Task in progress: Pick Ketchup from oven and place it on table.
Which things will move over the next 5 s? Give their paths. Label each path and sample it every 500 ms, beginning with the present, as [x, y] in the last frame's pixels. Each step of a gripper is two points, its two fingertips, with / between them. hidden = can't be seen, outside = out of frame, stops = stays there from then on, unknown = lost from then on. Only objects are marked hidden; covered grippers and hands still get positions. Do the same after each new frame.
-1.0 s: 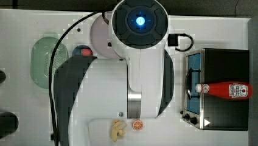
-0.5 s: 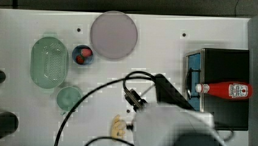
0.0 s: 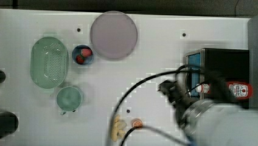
red ketchup bottle: [226, 90] [226, 90] [226, 90] [226, 90] [226, 91] [225, 85] [224, 78] [216, 72] [158, 66] hidden hidden
gripper: [183, 121]/[166, 93] [217, 115]/[210, 89] [234, 101]/[231, 78] [227, 101]/[227, 80] [236, 104]/[237, 84] [236, 100]/[237, 85] [242, 97]/[241, 81] [238, 76]/[233, 55] [166, 57]/[151, 38] [125, 80]/[113, 67] [129, 89]/[120, 79]

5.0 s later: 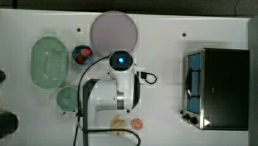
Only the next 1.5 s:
gripper: [128, 89]/[119, 79] [135, 91]/[126, 80] [137, 85]/[127, 70] [139, 79]/[124, 58]

